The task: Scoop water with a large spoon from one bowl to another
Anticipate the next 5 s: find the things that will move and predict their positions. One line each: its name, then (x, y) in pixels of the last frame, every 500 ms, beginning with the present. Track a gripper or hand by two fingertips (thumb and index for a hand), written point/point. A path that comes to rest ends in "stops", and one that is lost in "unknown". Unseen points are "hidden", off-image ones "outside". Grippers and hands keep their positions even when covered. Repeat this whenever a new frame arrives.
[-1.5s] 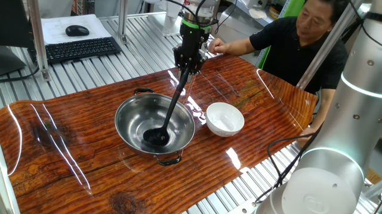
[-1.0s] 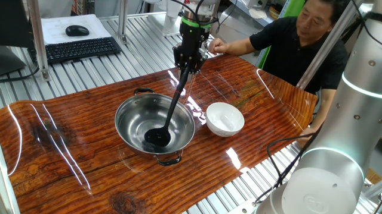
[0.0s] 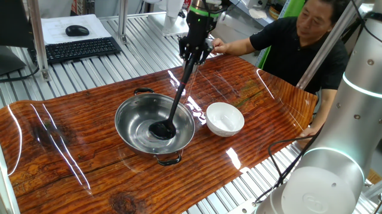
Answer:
black ladle: (174, 103) (175, 103) (175, 103) (176, 103) (177, 104) (178, 105) (182, 105) (185, 105) (192, 102) (198, 99) (204, 97)
human hand on the left: (214, 49)/(211, 52) (214, 49)/(211, 52) (214, 49)/(211, 52) (214, 49)/(211, 52) (214, 49)/(211, 53) (214, 49)/(211, 52) (214, 50)/(210, 53) (213, 50)/(209, 52) (214, 50)/(209, 52) (215, 50)/(211, 52) (235, 68)/(224, 73)
gripper: (186, 70)/(192, 72) (189, 68)/(195, 70) (187, 67)/(192, 69) (184, 68)/(191, 69) (183, 68)/(189, 69) (184, 69)/(190, 70) (183, 68)/(189, 69) (183, 68)/(189, 69) (187, 67)/(193, 67) (190, 63)/(196, 63) (195, 61)/(201, 61)

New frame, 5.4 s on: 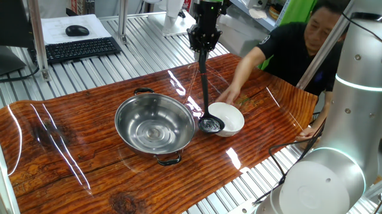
black ladle: (207, 96) (211, 95) (216, 95) (217, 95) (217, 95) (217, 96) (217, 96) (217, 95) (217, 95) (216, 93) (214, 87)
white bowl: (225, 119) (222, 115) (205, 104) (202, 102) stops
human hand on the left: (228, 104)/(215, 102) (224, 103)/(214, 98) (210, 92)/(202, 88) (220, 70)/(214, 67) (214, 51)/(209, 53) stops
gripper: (198, 61)/(203, 61) (203, 60)/(208, 60) (206, 60)/(212, 60) (208, 60)/(213, 60) (208, 61)/(213, 60) (208, 60)/(213, 60) (208, 61)/(213, 60) (208, 60)/(213, 60) (208, 60)/(213, 60) (207, 59)/(212, 59) (204, 53)/(209, 52)

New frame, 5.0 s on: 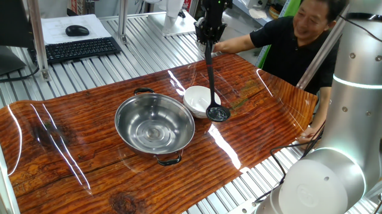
black ladle: (214, 87) (212, 84) (211, 82) (209, 80) (208, 78) (207, 77) (205, 75) stops
human hand on the left: (213, 50)/(209, 52) (211, 50)/(208, 52) (210, 49)/(207, 52) (208, 48)/(205, 52) (207, 48)/(204, 52) (207, 48)/(204, 52) (208, 49)/(205, 52) (211, 51)/(208, 55) (215, 54)/(212, 58) (221, 58)/(218, 62) (224, 61)/(222, 64)
gripper: (204, 53)/(209, 52) (202, 52)/(207, 51) (201, 49)/(206, 49) (199, 47)/(203, 46) (198, 47)/(202, 46) (196, 45)/(201, 44) (194, 44)/(199, 43) (193, 44)/(198, 43) (192, 44)/(197, 42) (192, 45)/(197, 44) (188, 44)/(193, 42)

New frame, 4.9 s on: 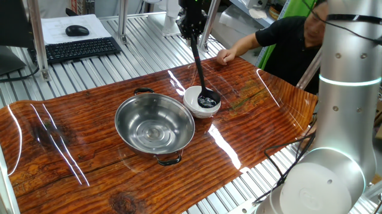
gripper: (190, 45)/(195, 43) (188, 45)/(193, 43) (185, 45)/(190, 43) (184, 46)/(189, 43) (182, 45)/(187, 42) stops

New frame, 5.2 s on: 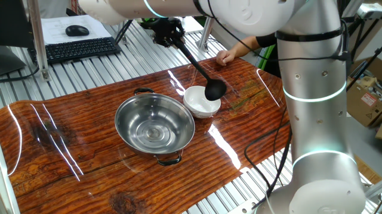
black ladle: (201, 73) (196, 77) (193, 78) (187, 82) (179, 86) (171, 90) (166, 93) (165, 97) (162, 103) (155, 117) (156, 117)
human hand on the left: (224, 61)/(222, 65) (224, 61)/(222, 65) (224, 62)/(222, 65) (226, 61)/(225, 66) (228, 59)/(229, 66) (227, 35)/(224, 43) (230, 12)/(220, 17) (245, 36)/(237, 41) (250, 51)/(243, 55) (231, 48)/(226, 52) (224, 50)/(221, 55)
gripper: (180, 45)/(185, 41) (180, 45)/(185, 42) (178, 45)/(183, 42) (176, 45)/(181, 44) (172, 51)/(178, 51) (168, 56)/(174, 56) (165, 61)/(171, 62) stops

